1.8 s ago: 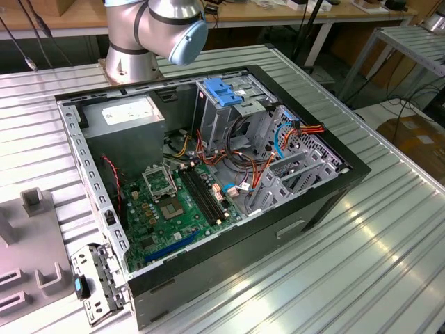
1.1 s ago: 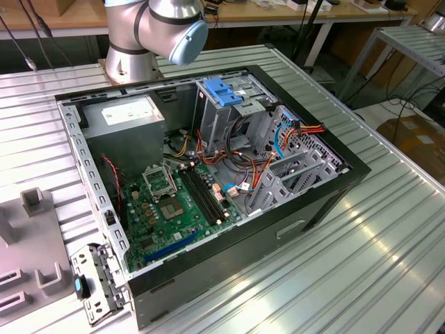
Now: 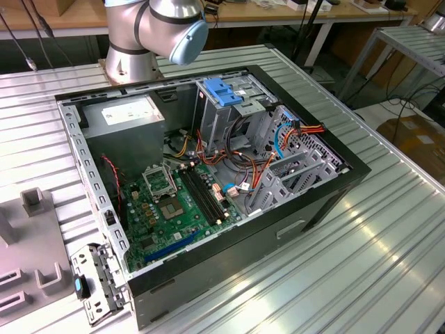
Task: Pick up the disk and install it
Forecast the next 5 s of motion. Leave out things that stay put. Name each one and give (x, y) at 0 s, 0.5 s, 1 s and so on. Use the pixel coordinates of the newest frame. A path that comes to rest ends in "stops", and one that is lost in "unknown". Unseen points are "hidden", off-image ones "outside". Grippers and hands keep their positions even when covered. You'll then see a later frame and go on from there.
hard disk in blue caddy: hidden hidden hidden hidden hidden (2, 109) (3, 106) (4, 103) (5, 100) (6, 97) (7, 94)

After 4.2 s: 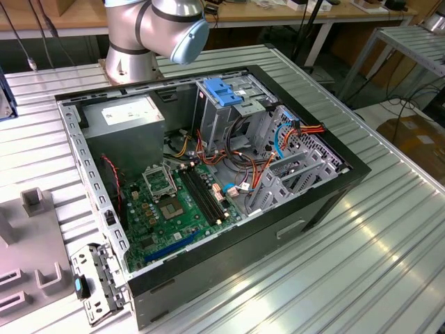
hard disk in blue caddy: (6, 98) (6, 96) (7, 93) (8, 90) (9, 87) (10, 84) (11, 81) (12, 78) (13, 75) (14, 72) (15, 70)

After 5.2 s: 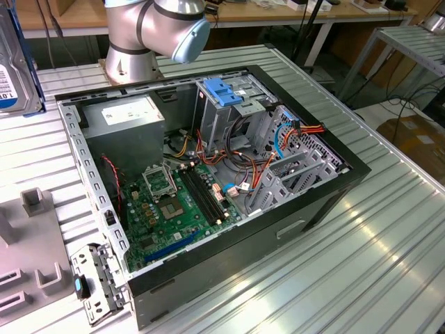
hard disk in blue caddy: (15, 70) (17, 68) (18, 67) (19, 65) (20, 64) (22, 63) (23, 62) (25, 61) (26, 60) stops

